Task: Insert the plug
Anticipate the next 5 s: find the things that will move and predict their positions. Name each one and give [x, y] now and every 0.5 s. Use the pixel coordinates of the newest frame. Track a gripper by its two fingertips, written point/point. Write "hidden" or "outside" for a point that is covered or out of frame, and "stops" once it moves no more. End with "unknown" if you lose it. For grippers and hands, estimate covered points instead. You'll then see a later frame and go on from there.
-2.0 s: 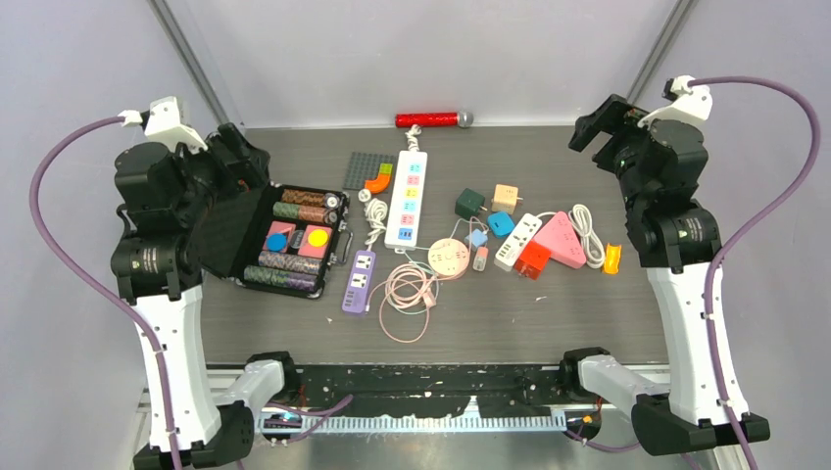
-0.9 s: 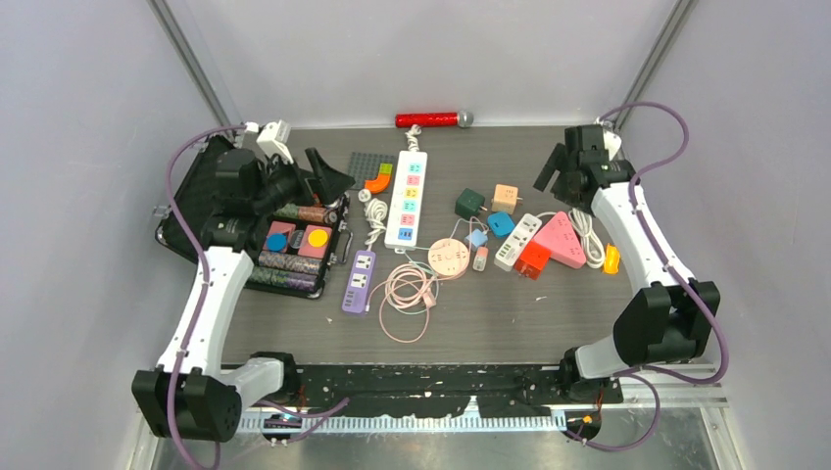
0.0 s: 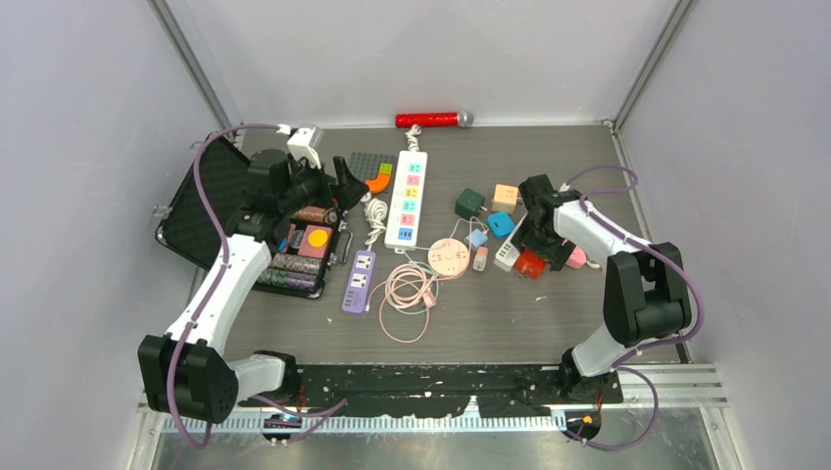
red cube plug adapter: [531, 262] [534, 240] [501, 160] [466, 117] [462, 108] [453, 122] [454, 137] [446, 153] [448, 164] [447, 158] [442, 155]
robot's left gripper: [338, 182]/[368, 187] [345, 180]/[375, 186] [392, 147]/[417, 163] [426, 119]/[457, 137] [430, 113]/[465, 129] [444, 120]/[470, 132] [443, 134]/[462, 146] [437, 145]/[448, 169] [439, 153]/[446, 181] [437, 149]/[445, 176] [389, 130]/[422, 156]
robot's right gripper: [525, 252]/[552, 268] [529, 230]/[552, 244] [499, 156]/[522, 166] [460, 115]/[482, 121] [462, 107]/[482, 121] [452, 115]/[470, 131] [444, 125]/[471, 145] [450, 129]/[472, 142] [443, 153]/[464, 158] [437, 154]/[452, 157] [442, 143]/[465, 149]

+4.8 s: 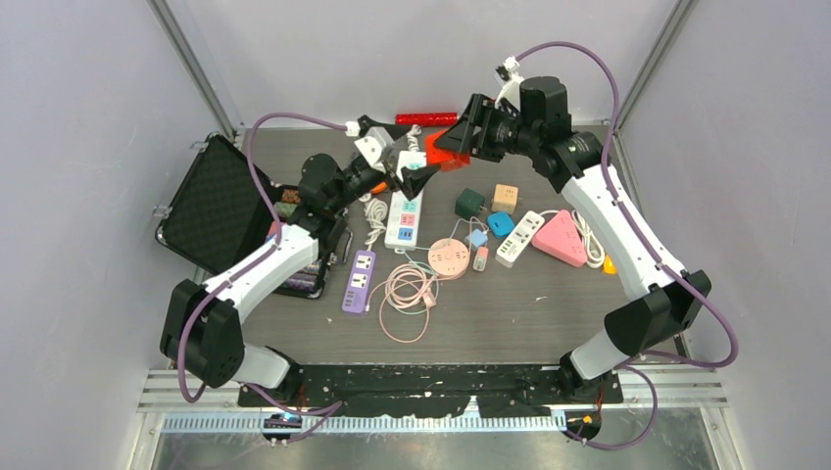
red cube plug adapter: [447, 151] [433, 164] [422, 174] [445, 167] [466, 165] [468, 168] [470, 170] [446, 178] [433, 187] stops
long white power strip with coloured sockets: [406, 200] [406, 200] [406, 200] [406, 200] [406, 200] [408, 201] [414, 212] [415, 229] stops
coiled pink cable: [406, 297] [406, 297] [406, 297] [406, 297] [406, 297] [406, 297] [408, 300] [421, 316] stops
robot's left gripper: [410, 128]/[438, 163] [352, 155]/[389, 166] [348, 184]/[382, 187] [386, 191]/[416, 191] [393, 195]/[423, 195] [397, 208]/[423, 209] [403, 223]/[428, 224] [392, 231]/[425, 231] [352, 187]/[389, 185] [338, 199]/[374, 195] [335, 202]/[371, 198]
robot's right gripper: [438, 143]/[458, 148] [426, 153]/[451, 157] [413, 165]/[437, 168] [430, 161]/[454, 165] [462, 151]/[486, 158] [459, 160]/[482, 166] [465, 160]/[488, 167] [438, 168]/[462, 173] [420, 180]/[444, 182] stops

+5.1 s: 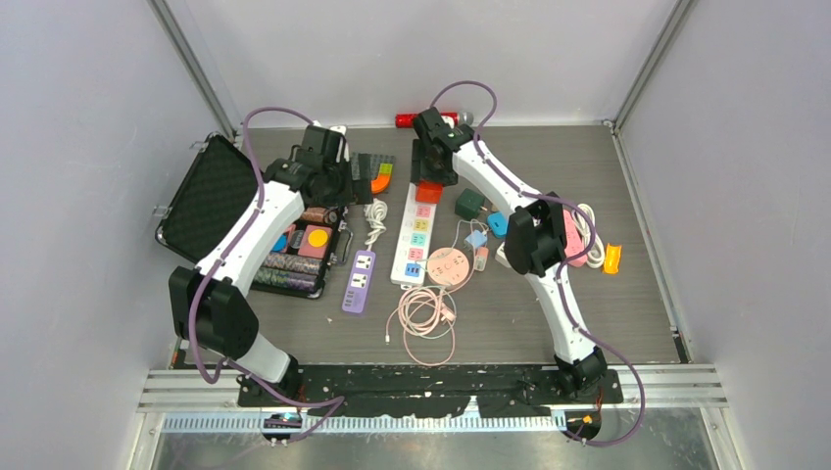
robot's left gripper: [335, 202]/[371, 199] [335, 204]/[371, 201] [334, 208]/[371, 205] [334, 208]/[371, 205] [334, 209]/[370, 206] [334, 218]/[369, 215] stops

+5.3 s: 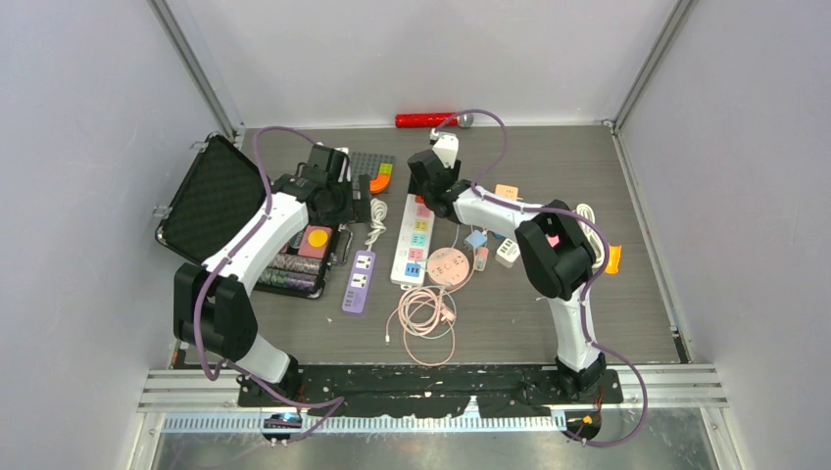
robot's right gripper: [420, 181]/[443, 184] [421, 182]/[444, 185] [418, 182]/[441, 185] [417, 185]/[440, 187] [415, 185]/[438, 187] [412, 190]/[437, 190] [407, 191]/[440, 191] [412, 191]/[436, 191] [414, 196]/[438, 197] [413, 198]/[438, 199] [416, 187]/[448, 190]

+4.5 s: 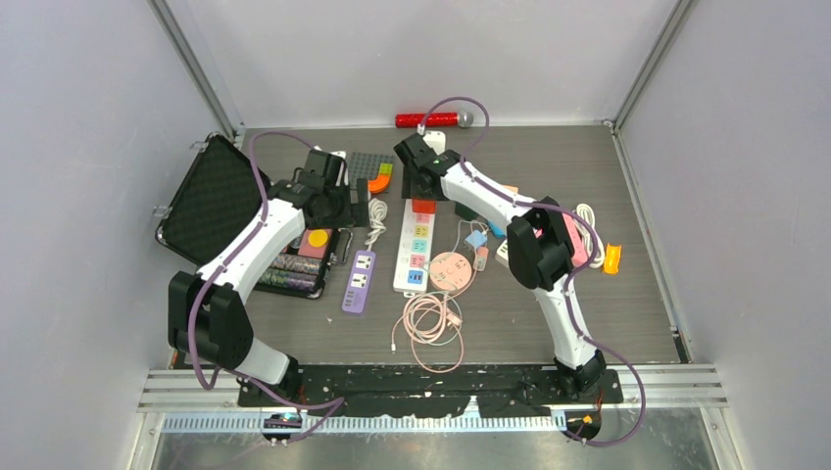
red cube plug adapter: [423, 203] [428, 197] [450, 194] stops
dark green cube plug adapter: [467, 208] [469, 205] [479, 205] [479, 205] [480, 205] [480, 201] [476, 177] [446, 161] [426, 154] [421, 157] [421, 161]
robot's left gripper: [332, 226]/[368, 223] [322, 218]/[361, 215] [295, 179]/[338, 176] [305, 185]/[347, 182] [309, 189]/[350, 187] [311, 190]/[351, 188] [326, 185]/[364, 185] [364, 172]/[396, 174] [397, 171]/[426, 172] [404, 158]/[430, 160] [412, 161]/[429, 162]
robot's right gripper: [413, 198]/[437, 199] [420, 184]/[452, 188] [462, 178]/[495, 185] [475, 189]/[492, 194] [469, 200]/[494, 206] [471, 202]/[493, 206] [475, 163]/[497, 168] [444, 168]/[462, 177] [421, 152]/[436, 166] [415, 151]/[428, 171] [413, 154]/[425, 176]

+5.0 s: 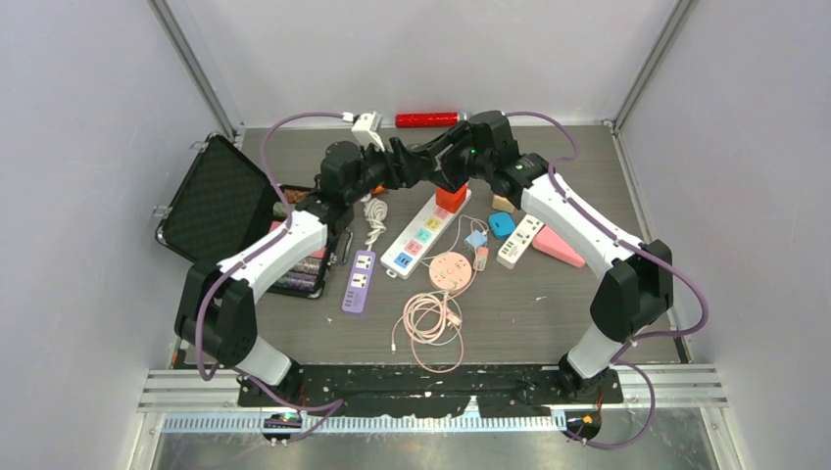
dark green cube plug adapter: [421, 161] [418, 170] [416, 180] [419, 184] [416, 189] [420, 190] [425, 196] [431, 204] [434, 209] stops
robot's left gripper: [412, 161]/[429, 162] [411, 168]/[429, 173] [417, 175]/[426, 194] [419, 180]/[426, 202] [419, 187]/[425, 208] [410, 173]/[428, 205] [379, 184]/[405, 213] [365, 197]/[394, 223] [363, 202]/[393, 227] stops
robot's right gripper: [413, 155]/[425, 176] [419, 159]/[443, 186] [431, 163]/[460, 171] [406, 184]/[439, 178] [408, 197]/[434, 191] [412, 194]/[435, 189] [427, 203]/[445, 193] [425, 211]/[440, 201] [430, 215]/[445, 205] stops

